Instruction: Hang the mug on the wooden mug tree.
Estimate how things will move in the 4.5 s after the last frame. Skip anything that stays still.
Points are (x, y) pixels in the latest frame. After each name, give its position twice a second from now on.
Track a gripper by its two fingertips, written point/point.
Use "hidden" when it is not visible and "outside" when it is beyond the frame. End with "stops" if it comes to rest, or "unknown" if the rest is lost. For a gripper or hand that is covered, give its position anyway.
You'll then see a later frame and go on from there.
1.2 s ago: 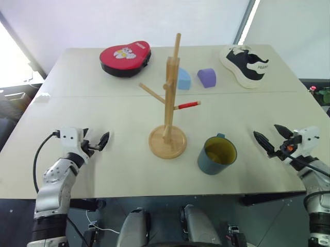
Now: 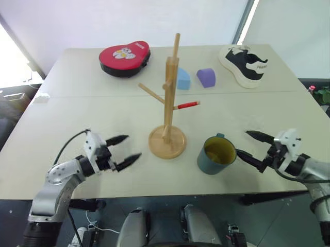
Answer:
blue mug with olive interior: (217, 155) (216, 156) (214, 158) (212, 159) (211, 156) (211, 149) (213, 139) (214, 129) (204, 126) (195, 125)
left gripper: (129, 136)/(142, 153) (142, 146)/(152, 168) (143, 152)/(153, 175) (143, 151)/(153, 175) (143, 149)/(153, 173) (142, 145)/(152, 168) (139, 134)/(150, 156) (136, 119)/(147, 141) (136, 117)/(148, 140) (137, 115)/(149, 139)
right gripper: (245, 132)/(231, 148) (233, 127)/(225, 145) (223, 128)/(220, 146) (217, 128)/(215, 147) (212, 130)/(212, 143) (211, 129)/(210, 132) (210, 115)/(210, 119) (208, 103)/(208, 107) (196, 99)/(196, 103) (191, 90)/(191, 107)

